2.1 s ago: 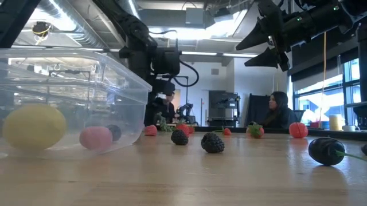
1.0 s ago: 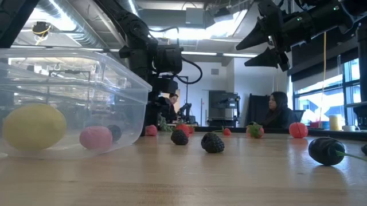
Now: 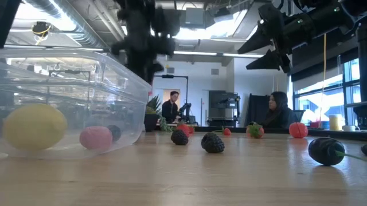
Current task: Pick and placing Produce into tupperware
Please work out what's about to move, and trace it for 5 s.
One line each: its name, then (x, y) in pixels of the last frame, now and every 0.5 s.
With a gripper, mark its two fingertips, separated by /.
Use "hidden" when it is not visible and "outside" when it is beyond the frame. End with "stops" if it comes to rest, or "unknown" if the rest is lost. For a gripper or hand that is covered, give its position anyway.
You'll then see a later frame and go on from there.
pink raspberry: (146, 94) (135, 89) (124, 83) (116, 109) (111, 136) stops
robot's left gripper: (148, 97)/(144, 96) (136, 48)/(131, 43) (118, 83)/(111, 81) (116, 96)/(106, 95) (108, 91)/(91, 86) (137, 41)/(130, 30) (144, 10)/outside (129, 58)/(132, 47) (126, 73)/(130, 62) stops
robot's right gripper: (237, 54)/(245, 68) (237, 55)/(246, 69) (238, 53)/(245, 69) (238, 53)/(244, 69) (238, 53)/(244, 69) (238, 52)/(243, 67) (228, 20)/(229, 36) (189, 42)/(193, 55) (180, 106)/(184, 109) (176, 134)/(182, 133) (174, 138)/(179, 137)

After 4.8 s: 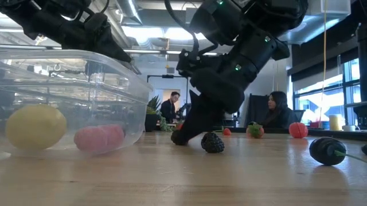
blackberry: (179, 137) (179, 137) (178, 133) (169, 100) (146, 72) (129, 89) (120, 124) hidden hidden hidden hidden
yellow lemon: (36, 127) (36, 127) (36, 127) (36, 127) (36, 127) (37, 127) (40, 127) (41, 127) stops
robot's right gripper: (177, 141)/(182, 139) (175, 138)/(178, 137) (175, 137)/(177, 137) (164, 95)/(166, 95) (137, 52)/(140, 57) (124, 89)/(127, 92) (122, 89)/(128, 95) (150, 40)/(154, 49) (196, 94)/(193, 96) (204, 121)/(199, 121) (207, 134)/(202, 133)

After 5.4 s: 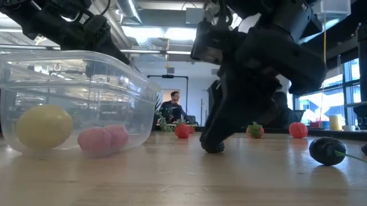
blackberry: (213, 143) (216, 135) (204, 112) (142, 45) hidden hidden hidden (122, 134) stops
yellow lemon: (44, 127) (44, 127) (45, 127) (47, 127) (53, 127) (51, 127) (50, 127) stops
robot's right gripper: (206, 144)/(202, 142) (206, 152)/(203, 150) (200, 111)/(200, 112) (127, 54)/(131, 60) (118, 82)/(125, 89) (148, 59)/(150, 72) (253, 87)/(245, 99) (265, 92)/(292, 108) (288, 127)/(326, 138) (303, 159)/(342, 165) (326, 165)/(344, 166)

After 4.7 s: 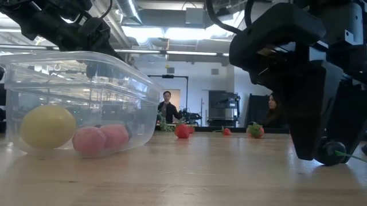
dark cherry with green stem: (329, 151) (336, 151) (242, 100) (149, 48) (111, 79) (88, 119) (79, 134) stops
robot's right gripper: (311, 161)/(345, 165) (326, 165)/(343, 166) (226, 105)/(241, 111) (118, 27)/(128, 39) (96, 76)/(108, 87) (93, 78)/(109, 92) (94, 43)/(108, 62) (232, 23)/(242, 33) (297, 13)/(304, 24) (337, 89)/(343, 97) outside

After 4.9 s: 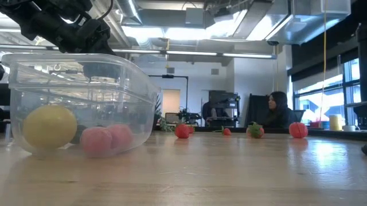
small dark blueberry: (366, 150) (366, 150) (366, 150) (365, 150) (319, 125) (244, 82) (173, 139) (162, 141) stops
robot's right gripper: outside outside outside/(366, 154) outside (365, 154)/(366, 155) (240, 61)/(241, 62) (181, 45)/(181, 46) (177, 43)/(179, 46) (173, 76)/(182, 83) (166, 141)/(177, 138) (159, 150)/(173, 145)

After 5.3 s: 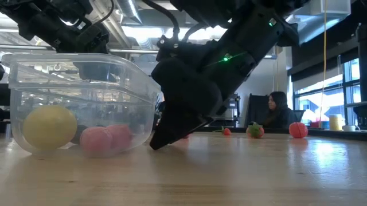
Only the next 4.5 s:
pink raspberry: (119, 136) (119, 136) (119, 136) (119, 136) (109, 136) stops
dark cherry with green stem: (79, 134) (79, 134) (79, 134) (79, 134) (69, 134) (65, 134) stops
clear plastic container: (82, 105) (82, 105) (82, 105) (82, 105) (76, 104) (73, 104) stops
yellow lemon: (50, 127) (50, 127) (50, 127) (50, 127) (42, 127) (38, 126) stops
pink raspberry: (96, 141) (96, 141) (96, 141) (96, 141) (84, 140) (78, 140) stops
dark berry: (100, 132) (100, 132) (100, 132) (100, 132) (93, 131) stops
robot's right gripper: (153, 145)/(167, 141) (155, 147)/(165, 144) (163, 149)/(166, 148) (164, 145)/(167, 145) (148, 70)/(151, 72) (126, 52)/(130, 54) (111, 72)/(118, 77) (102, 64)/(117, 75) (103, 57)/(123, 73) outside

